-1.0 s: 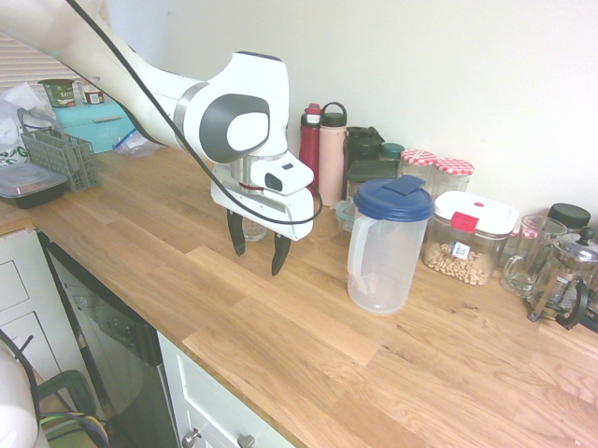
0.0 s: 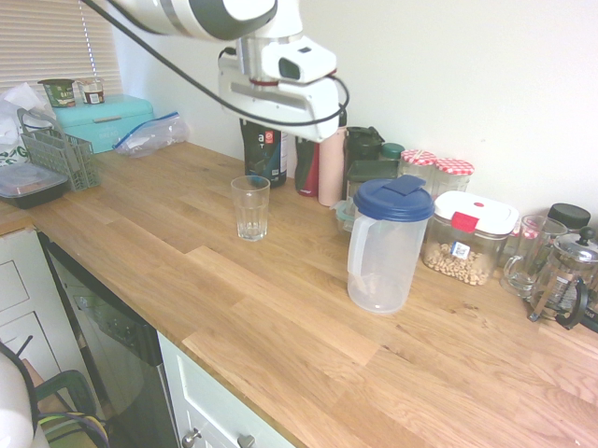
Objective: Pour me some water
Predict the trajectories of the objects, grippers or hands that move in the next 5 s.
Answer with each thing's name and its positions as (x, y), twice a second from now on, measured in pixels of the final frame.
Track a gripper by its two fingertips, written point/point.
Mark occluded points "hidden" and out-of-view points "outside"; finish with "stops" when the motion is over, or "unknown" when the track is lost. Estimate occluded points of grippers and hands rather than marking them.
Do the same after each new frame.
clear plastic pitcher with blue lid: (386, 245) (386, 245) (386, 245) (386, 244) (387, 244) (389, 242) (395, 220) (333, 184) (282, 185) (288, 192) (284, 203)
gripper: (302, 183)/(265, 168) (367, 209)/(321, 189) (383, 245)/(338, 225) (390, 248)/(347, 230) (381, 246)/(355, 235) (372, 241)/(362, 237) (383, 213)/(379, 212) (335, 170)/(331, 169) (293, 163)/(290, 163) (302, 158)/(299, 158) (294, 168)/(292, 169)

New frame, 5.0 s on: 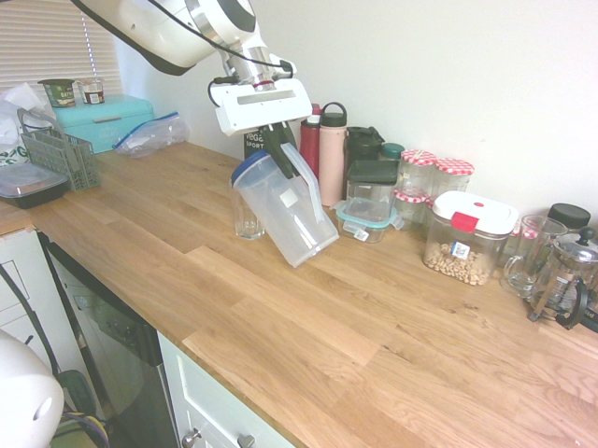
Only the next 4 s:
clear plastic pitcher with blue lid: (284, 203) (289, 200) (299, 203) (309, 207) (325, 212) (378, 222) (417, 234) (414, 255) (412, 267)
gripper: (294, 168)/(292, 169) (299, 164)/(297, 165) (290, 126)/(287, 127) (298, 107)/(294, 107) (329, 214)/(325, 213) (363, 222)/(359, 221) (404, 239)/(400, 237) (389, 257)/(386, 255) (387, 265)/(384, 263)

